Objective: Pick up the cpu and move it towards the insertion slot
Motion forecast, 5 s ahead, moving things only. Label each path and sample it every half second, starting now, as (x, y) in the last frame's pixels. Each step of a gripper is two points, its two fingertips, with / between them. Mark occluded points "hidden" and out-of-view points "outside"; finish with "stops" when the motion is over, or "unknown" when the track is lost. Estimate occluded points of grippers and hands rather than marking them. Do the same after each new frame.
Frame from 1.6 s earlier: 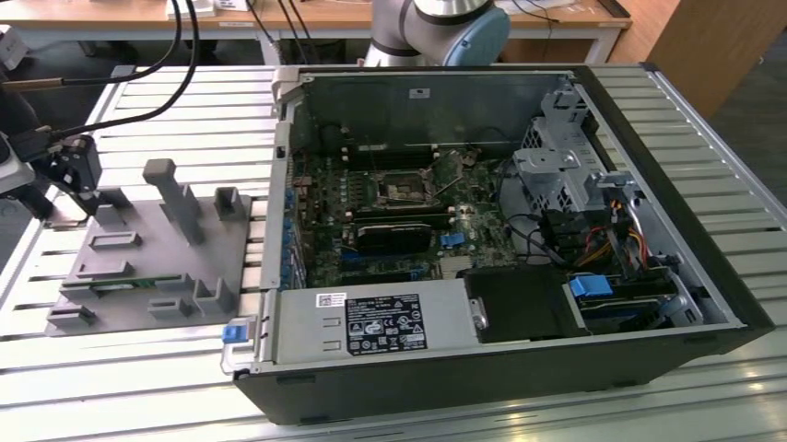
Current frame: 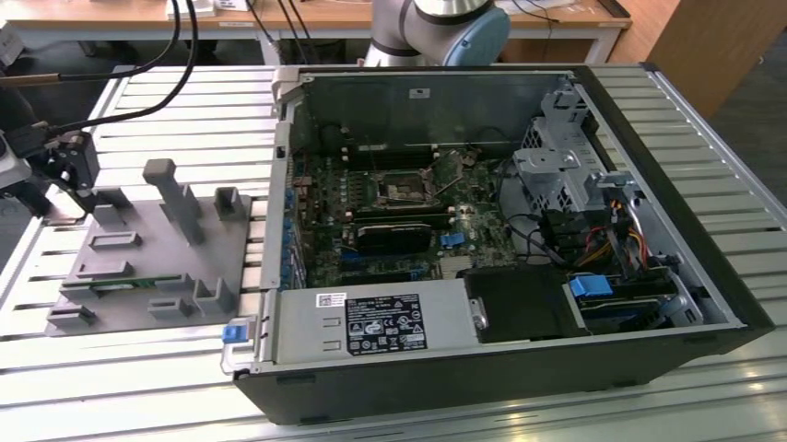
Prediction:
gripper: (87, 206)/(46, 209) (86, 205)/(45, 208) (85, 204)/(43, 207) (84, 203)/(42, 205) (82, 201)/(40, 204) (81, 199)/(39, 202) (79, 197)/(37, 200) stops

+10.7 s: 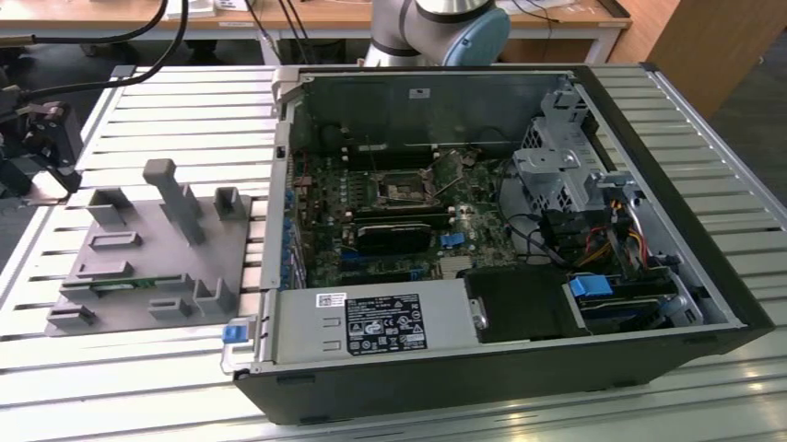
square silver CPU chip: (48, 188) (46, 186) (44, 184) (41, 181) (39, 178) (36, 175) (32, 171) (27, 167) (24, 164) (21, 160) (18, 157)
gripper: (70, 186)/(26, 189) (68, 184)/(24, 187) (67, 182)/(22, 185) (65, 180)/(20, 183) (63, 177)/(18, 180) (60, 174)/(14, 177) (55, 168)/(9, 171) (52, 165)/(5, 167) (49, 161)/(2, 163) (46, 158)/outside (44, 155)/outside

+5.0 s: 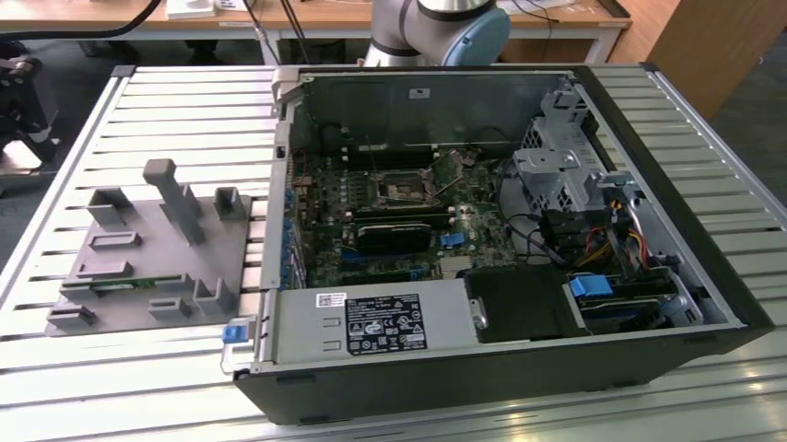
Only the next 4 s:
square silver CPU chip: (18, 157) (16, 154) (13, 149) (9, 144) (7, 138) (7, 134) stops
gripper: (44, 155)/outside (42, 152)/outside (38, 148)/outside (33, 142)/outside (27, 135)/outside (22, 128)/outside (22, 125)/outside (27, 125)/outside (32, 125)/outside

